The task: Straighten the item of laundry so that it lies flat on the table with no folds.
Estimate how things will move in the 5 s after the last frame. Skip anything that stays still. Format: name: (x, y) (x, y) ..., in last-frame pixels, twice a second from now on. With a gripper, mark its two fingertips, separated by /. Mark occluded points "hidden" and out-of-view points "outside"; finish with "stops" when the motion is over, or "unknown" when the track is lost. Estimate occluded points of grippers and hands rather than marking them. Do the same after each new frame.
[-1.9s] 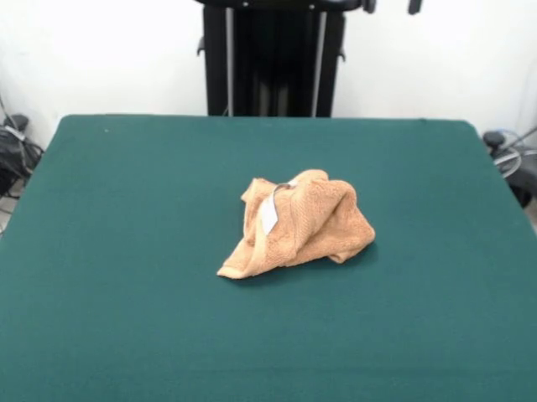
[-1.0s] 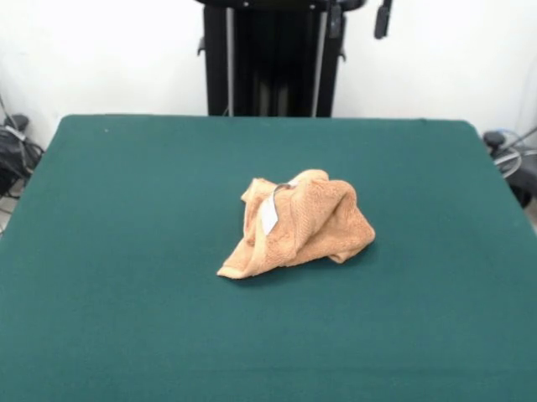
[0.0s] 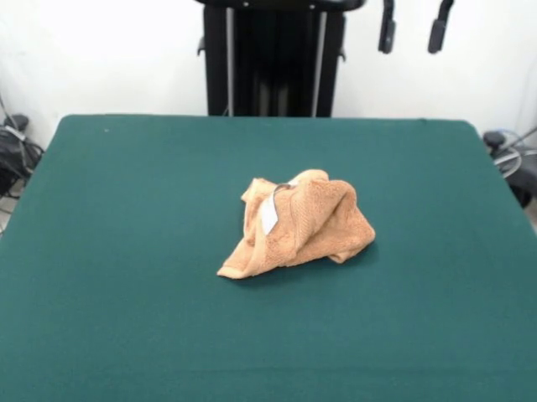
gripper: (430, 52)/(394, 52) (429, 73)/(394, 74) (396, 108)/(361, 109) (374, 133)/(340, 133) (394, 123)/(357, 124) (392, 105)/(352, 105) (392, 108)/(353, 109) (395, 120)/(356, 121) (398, 124)/(359, 126) (406, 126)/(367, 129) (399, 126)/(359, 130)

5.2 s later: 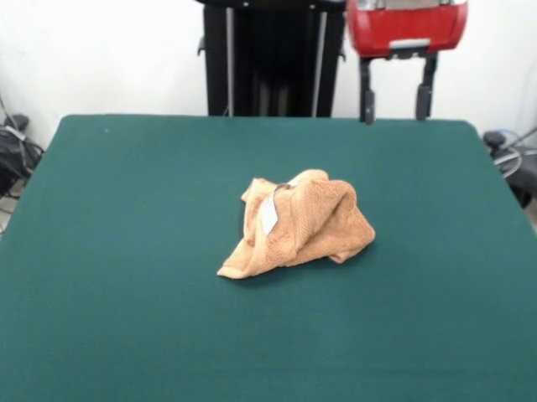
gripper: (418, 119)/(378, 123) (443, 107)/(403, 111) (403, 117)/(363, 119) (391, 123)/(351, 125) (392, 121)/(352, 124) (399, 122)/(359, 125) (394, 125)/(353, 129) (392, 135)/(352, 139) (400, 148)/(361, 153) (418, 144)/(379, 149) (461, 104)/(421, 111)

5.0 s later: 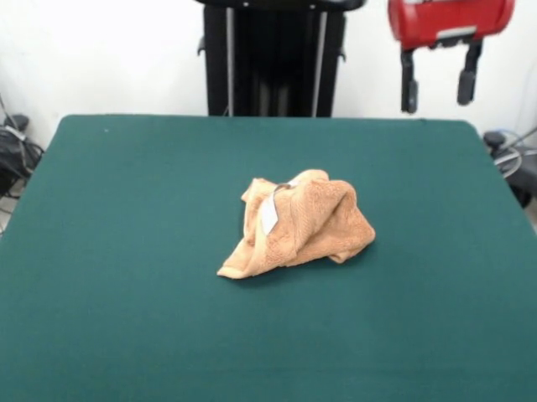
gripper: (462, 101)/(422, 109) (457, 25)/(407, 32) (339, 26)/(289, 32) (305, 72)/(258, 77) (342, 108)/(297, 112) (355, 111)/(310, 116) (335, 116)/(290, 121) (337, 131)/(294, 136) (337, 128)/(293, 133) (338, 117)/(293, 122) (337, 111)/(292, 115)

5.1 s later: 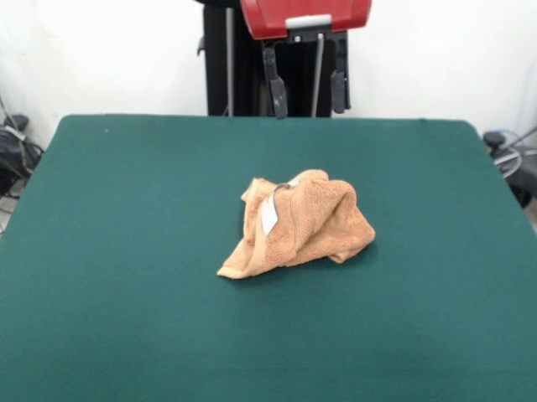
gripper: (337, 112)/(292, 117) (339, 127)/(296, 132) (342, 137)/(300, 143) (342, 138)/(300, 144) (343, 138)/(300, 144) (343, 138)/(301, 144) (346, 152)/(306, 158) (346, 164)/(307, 170) (341, 160)/(303, 166) (340, 156)/(301, 162) (340, 155)/(301, 161)

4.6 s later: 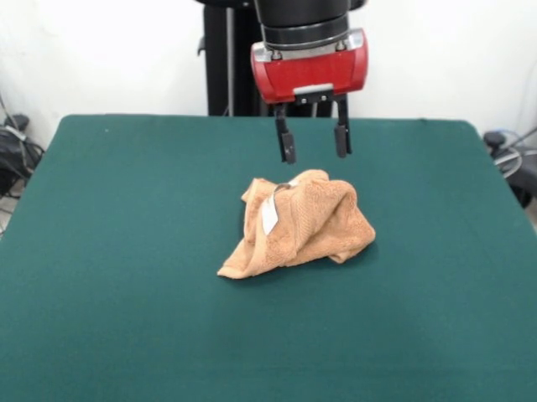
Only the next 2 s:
gripper: (340, 156)/(300, 162) (341, 155)/(302, 161) (344, 146)/(303, 151) stops

